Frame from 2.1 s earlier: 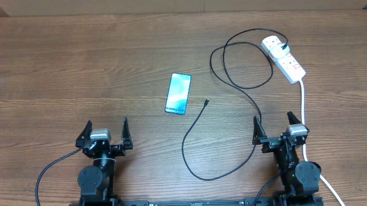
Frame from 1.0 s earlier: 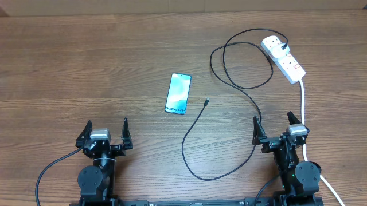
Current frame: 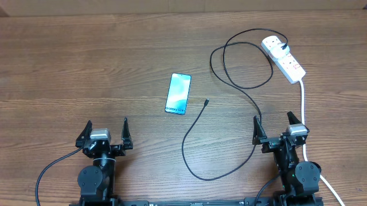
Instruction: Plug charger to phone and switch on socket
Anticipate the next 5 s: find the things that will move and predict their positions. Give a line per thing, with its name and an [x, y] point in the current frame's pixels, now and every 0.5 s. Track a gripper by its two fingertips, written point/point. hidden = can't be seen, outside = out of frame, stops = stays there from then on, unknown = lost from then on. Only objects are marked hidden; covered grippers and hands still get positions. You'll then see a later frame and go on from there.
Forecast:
robot's left gripper: [92, 122]/[124, 120] [108, 121]/[135, 121] [111, 118]/[132, 117] [92, 109]/[117, 115] [80, 79]/[112, 94] [118, 61]/[146, 63] [141, 75]/[169, 77] [146, 82]/[180, 88] [158, 89]/[190, 92] [161, 87]/[192, 90] [163, 80]/[194, 84]

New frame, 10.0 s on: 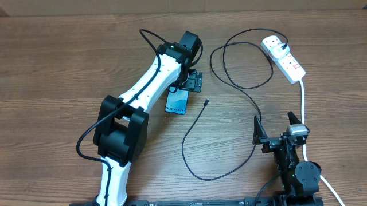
robot's left gripper: [169, 86]/[195, 88] [168, 92]/[192, 95] [164, 91]/[189, 93] [165, 91]/[190, 94] [166, 94]/[191, 97] [167, 94]/[191, 97] [168, 95]/[189, 97] stops

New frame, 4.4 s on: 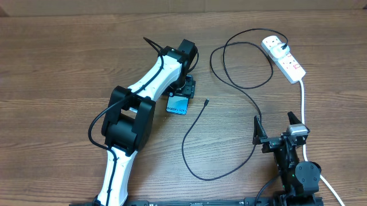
blue-screen smartphone: [179, 94] [181, 97] [182, 101] [185, 101] [194, 91] [202, 81] [203, 75] [199, 74] stops
robot's left gripper: [170, 95]/[188, 97] [170, 96]/[187, 97] [170, 101]/[187, 101] [177, 106]/[194, 103] [189, 97]/[201, 84] [200, 88]/[206, 71] [202, 84]/[206, 66] [198, 82]/[201, 63] stops
robot's right gripper: [256, 117]/[288, 112] [256, 117]/[288, 112] [256, 117]/[288, 112] [256, 117]/[288, 112] [257, 117]/[288, 112] [256, 117]/[288, 112] [257, 117]/[288, 112] [244, 122]/[272, 110] [244, 151]/[256, 120] [245, 142]/[264, 115] [245, 121]/[265, 119]

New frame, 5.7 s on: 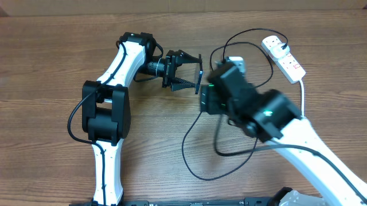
robot's left gripper: [197, 83]/[201, 64] [197, 83]/[201, 63] [197, 83]/[201, 63] [197, 83]/[201, 63] [197, 83]/[201, 63] [197, 83]/[201, 63] [197, 83]/[201, 63] [197, 83]/[200, 63] [197, 81]/[200, 61] [198, 77]/[200, 63] [198, 74]/[199, 65]
robot's right gripper: [204, 94]/[232, 91] [193, 78]/[215, 78] [195, 78]/[213, 78] [196, 76]/[208, 76] [198, 74]/[208, 75] [198, 75]/[204, 76] [200, 75]/[202, 75] [202, 75]/[202, 75] [205, 74]/[205, 74] [204, 74]/[204, 75] [201, 73]/[201, 73]

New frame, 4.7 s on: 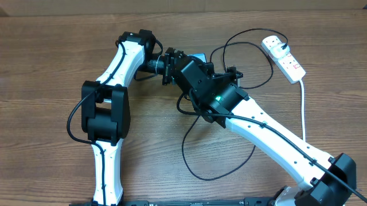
blue-screen smartphone: [196, 70] [196, 71] [196, 72] [194, 70] [183, 70] [159, 72] [135, 74] stops
robot's left gripper: [198, 75]/[200, 64] [198, 73]/[199, 66] [199, 69]/[199, 68] [199, 68]/[199, 68] [195, 74]/[195, 74] [145, 59]/[145, 59] [134, 69]/[134, 69] stops
robot's right gripper: [201, 72]/[201, 72] [201, 73]/[201, 73] [200, 73]/[200, 73] [198, 64]/[211, 85] [212, 74]/[236, 82] [212, 83]/[229, 89] [209, 106]/[217, 109] [205, 107]/[212, 110] stops

